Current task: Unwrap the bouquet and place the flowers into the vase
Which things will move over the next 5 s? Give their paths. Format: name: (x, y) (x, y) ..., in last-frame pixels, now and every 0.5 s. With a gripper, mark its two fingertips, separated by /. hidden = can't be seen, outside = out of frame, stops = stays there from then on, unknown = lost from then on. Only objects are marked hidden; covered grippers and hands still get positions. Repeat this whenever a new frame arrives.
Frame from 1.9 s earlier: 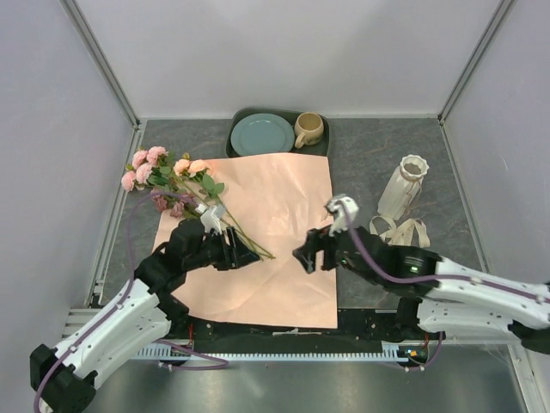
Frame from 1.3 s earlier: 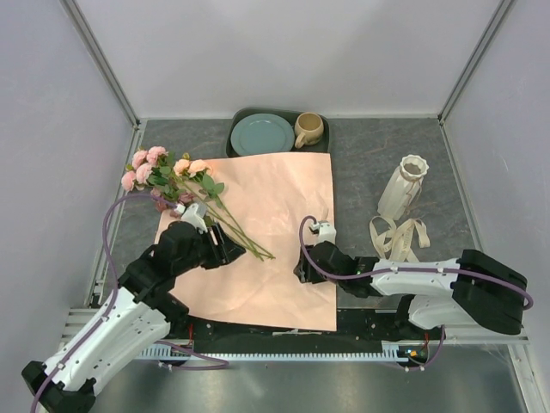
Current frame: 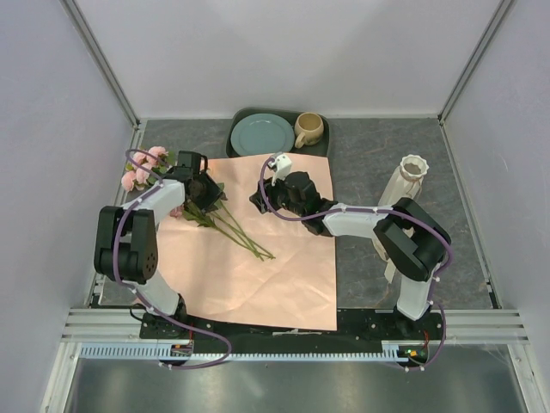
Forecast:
peach rose stem: (209, 189) (205, 178) (200, 167) (213, 161) (252, 164) (292, 167) (307, 171) (326, 162) (422, 94) (441, 78) (454, 70)
robot's left gripper: (217, 207)/(225, 199) (223, 209)/(225, 207) (218, 193)/(219, 192) (230, 174)/(230, 174) (276, 186)/(276, 186) (296, 213)/(296, 213) (299, 218)/(299, 218) (299, 212)/(302, 221) (278, 192)/(291, 201) (267, 184)/(278, 186) (268, 185)/(278, 187)
robot's right gripper: (251, 199)/(262, 192) (251, 199)/(262, 192) (250, 200)/(261, 193) (252, 203)/(264, 196) (288, 177)/(299, 172) (294, 195)/(302, 191) (296, 193)/(301, 191) (312, 188)/(312, 188) (414, 110)/(414, 110) (444, 97)/(444, 97) (453, 90)/(453, 90)

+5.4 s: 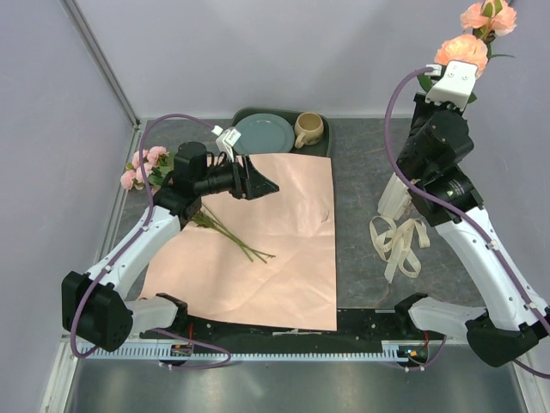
peach rose stem: (454, 72) (442, 111) (437, 118) (432, 125) stops
pink rose stem: (182, 189) (182, 189) (182, 189) (182, 189) (182, 189) (182, 189) (182, 189) (182, 189) (196, 172) (222, 138) (249, 105)
robot's left gripper: (267, 185)/(278, 187) (265, 184)/(277, 186) (265, 183)/(275, 184) (264, 183)/(275, 184) (255, 178)/(267, 178) (215, 183)/(230, 174) (203, 204)/(214, 192) (201, 206)/(209, 197) (208, 204)/(209, 203) (215, 174)/(215, 174) (256, 165)/(256, 165)
robot's right gripper: (448, 97)/(448, 97) (433, 131)/(433, 131) (421, 153)/(421, 153) (405, 157)/(434, 167) (388, 159)/(423, 165) (275, 202)/(299, 194) (250, 225)/(269, 214) (247, 219)/(267, 208) (248, 221)/(268, 210) (251, 219)/(273, 208) (261, 196)/(287, 186)

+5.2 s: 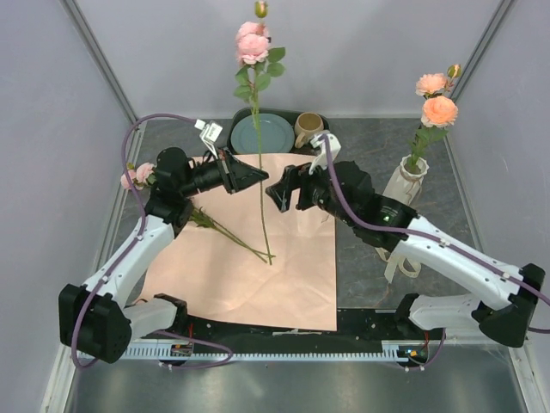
pink rose stem: (257, 95) (291, 112) (308, 123) (353, 109) (398, 94) (420, 80) (434, 65) (448, 51) (447, 61) (445, 82) (441, 100)
robot's left gripper: (267, 174)/(267, 174) (287, 200)/(287, 200) (292, 211)/(292, 211) (295, 214)/(295, 214) (288, 200)/(295, 215) (285, 196)/(293, 210) (285, 196)/(294, 210) (285, 197)/(295, 211) stops
robot's right gripper: (268, 189)/(293, 180) (281, 163)/(300, 157) (284, 179)/(299, 174) (290, 178)/(299, 176) (335, 164)/(335, 164) (451, 115)/(451, 115) (440, 82)/(440, 82) (451, 71)/(451, 71) (435, 99)/(435, 99) (435, 125)/(435, 125) (423, 143)/(423, 143)

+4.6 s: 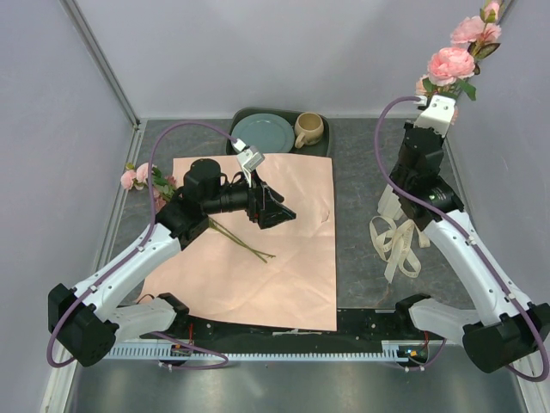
pink rose stem: (444, 88) (443, 101) (466, 112) (469, 108) (472, 105) (471, 100) stops
pink rose stem: (176, 198) (176, 198) (176, 198) (176, 198) (176, 198) (176, 198) (176, 198) (176, 198) (176, 195) (178, 172) (195, 143)
robot's left gripper: (285, 199)/(295, 214) (285, 199)/(295, 214) (285, 199)/(295, 214) (284, 199)/(295, 213) (247, 178)/(268, 182) (201, 180)/(219, 169) (208, 200)/(220, 188) (215, 224)/(225, 213) (214, 224)/(221, 215) (218, 216)/(218, 216) (227, 180)/(227, 180)
robot's right gripper: (432, 132)/(432, 132) (423, 142)/(423, 142) (408, 142)/(436, 151) (409, 155)/(445, 166) (408, 183)/(444, 194) (363, 198)/(394, 196) (279, 225)/(302, 208) (264, 241)/(289, 226) (269, 238)/(295, 224) (270, 239)/(296, 226) (269, 232)/(296, 221)

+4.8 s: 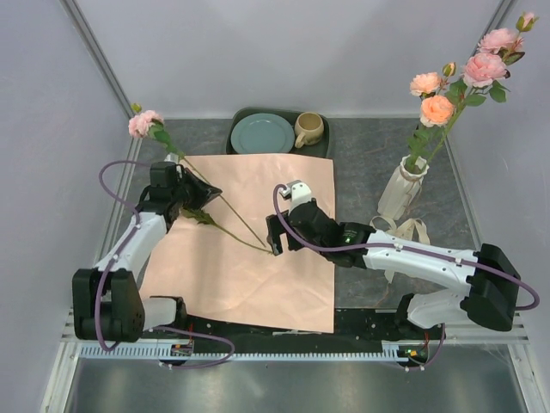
pink rose stem: (179, 156) (232, 114) (290, 122) (299, 132) (318, 133) (394, 86) (452, 44) (425, 49) (412, 65) (407, 80) (422, 92)
robot's left gripper: (220, 191)/(220, 191) (263, 189)/(263, 189) (293, 222)/(293, 222) (299, 235)/(299, 235) (300, 239)/(300, 239) (289, 216)/(299, 231) (286, 212)/(297, 227) stops
robot's right gripper: (270, 238)/(296, 226) (280, 198)/(306, 190) (288, 193)/(300, 189) (303, 185)/(310, 183) (301, 190)/(301, 190) (377, 139)/(377, 139) (442, 79)/(442, 79) (431, 81)/(431, 81) (418, 94)/(418, 94) (407, 124)/(407, 124) (416, 134)/(416, 134)

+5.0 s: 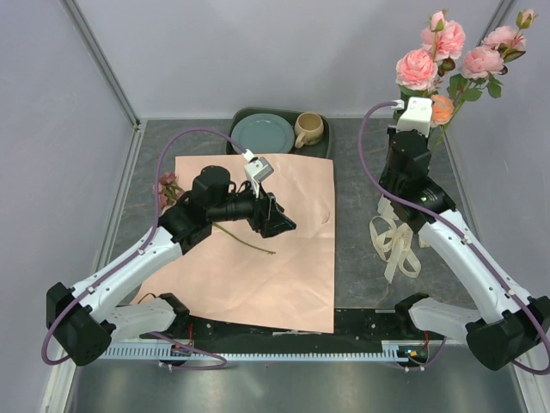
pink rose stem: (467, 93) (464, 91) (460, 90) (457, 88) stops
pink rose stem: (422, 91) (426, 97) (430, 102) (435, 107) (428, 102) (415, 99) (394, 98) stops
dusty mauve rose stem: (196, 210) (196, 210) (196, 210) (196, 210) (196, 210) (196, 210) (196, 210) (196, 210) (198, 207) (221, 193) (282, 170)
robot's left gripper: (285, 211)/(295, 224) (284, 210)/(295, 223) (284, 210)/(295, 224) (283, 209)/(294, 223) (276, 206)/(289, 217) (231, 188)/(248, 185) (207, 208)/(216, 198) (214, 225)/(218, 219) (221, 227)/(221, 227) (244, 202)/(244, 202) (290, 215)/(290, 215)
robot's right gripper: (417, 134)/(417, 134) (412, 143)/(412, 143) (406, 146)/(417, 148) (392, 156)/(428, 160) (396, 178)/(433, 183) (318, 242)/(345, 234) (298, 253)/(325, 243) (297, 248)/(324, 238) (297, 248)/(324, 238) (296, 243)/(323, 234) (294, 221)/(312, 215)

